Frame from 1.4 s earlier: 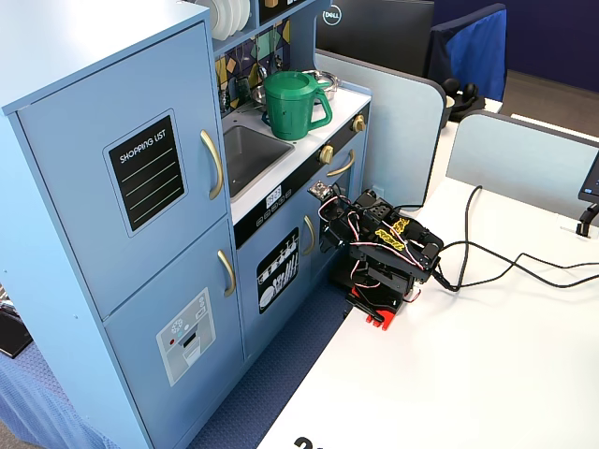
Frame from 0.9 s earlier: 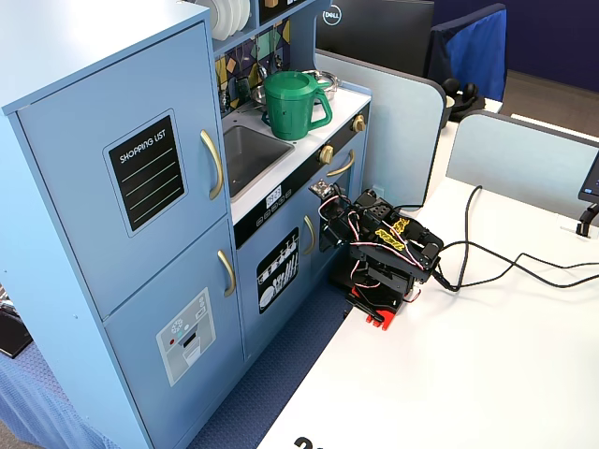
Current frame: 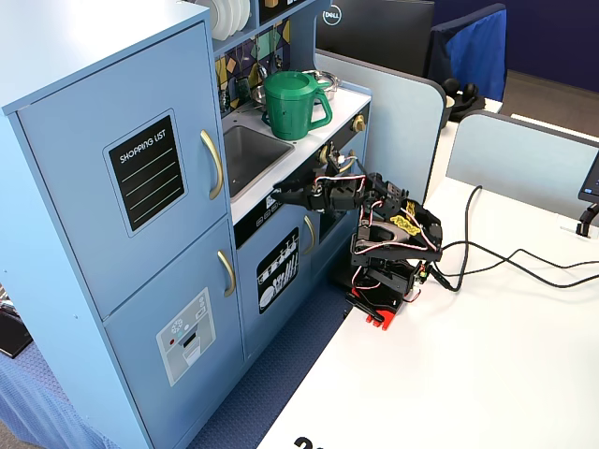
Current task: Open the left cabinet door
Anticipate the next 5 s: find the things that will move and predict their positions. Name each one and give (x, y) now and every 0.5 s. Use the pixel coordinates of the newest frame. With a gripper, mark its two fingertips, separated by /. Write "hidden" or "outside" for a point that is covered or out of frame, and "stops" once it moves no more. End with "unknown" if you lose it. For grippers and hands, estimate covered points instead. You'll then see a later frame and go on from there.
blue cabinet door with shopping list: (137, 166) (137, 166) (137, 166) (140, 167) (154, 173) (158, 176) (156, 174) (161, 179) (170, 193) (175, 203) (175, 203)
black robot gripper: (273, 186)/(271, 195) (250, 178)/(249, 194) (227, 169)/(228, 192) (213, 170)/(215, 196) (227, 195)/(230, 225) (252, 196)/(255, 226) (263, 171)/(260, 194) (239, 184)/(240, 209) (258, 215)/(261, 239) (284, 238)/(288, 255) (304, 244)/(307, 252)

